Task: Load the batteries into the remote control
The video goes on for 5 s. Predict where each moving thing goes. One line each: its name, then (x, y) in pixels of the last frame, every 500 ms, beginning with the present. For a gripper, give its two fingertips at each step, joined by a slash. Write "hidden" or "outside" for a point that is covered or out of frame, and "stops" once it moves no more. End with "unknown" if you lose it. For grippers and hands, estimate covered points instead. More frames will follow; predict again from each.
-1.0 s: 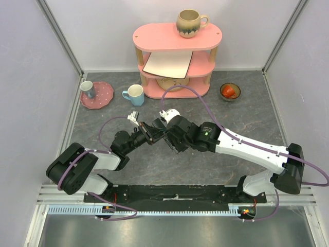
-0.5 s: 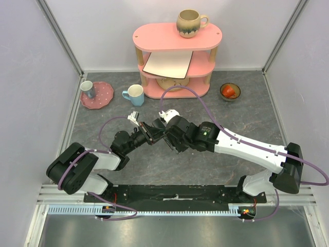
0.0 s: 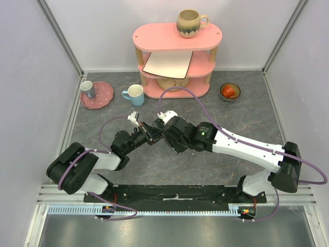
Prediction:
black remote control: (166, 135) (166, 136) (166, 136) (166, 136) (166, 137) (166, 137) (166, 137) (163, 131) (151, 128) (145, 131) (151, 134)
robot's left gripper: (169, 131)/(169, 131) (169, 132)/(169, 131) (169, 132)/(169, 132) (169, 132)/(169, 132) (168, 133)/(169, 132) (169, 133)/(169, 133) (170, 134)/(170, 134) (169, 132)/(169, 131) (147, 124)/(147, 124) (142, 130)/(143, 130) (147, 132)/(151, 133)
robot's right gripper: (173, 147)/(179, 143) (173, 148)/(178, 143) (172, 148)/(178, 143) (172, 147)/(178, 143) (172, 147)/(177, 143) (172, 147)/(178, 143) (170, 147)/(178, 141) (179, 134)/(191, 127) (196, 139)/(209, 135) (196, 139)/(210, 136) (198, 140)/(212, 136)

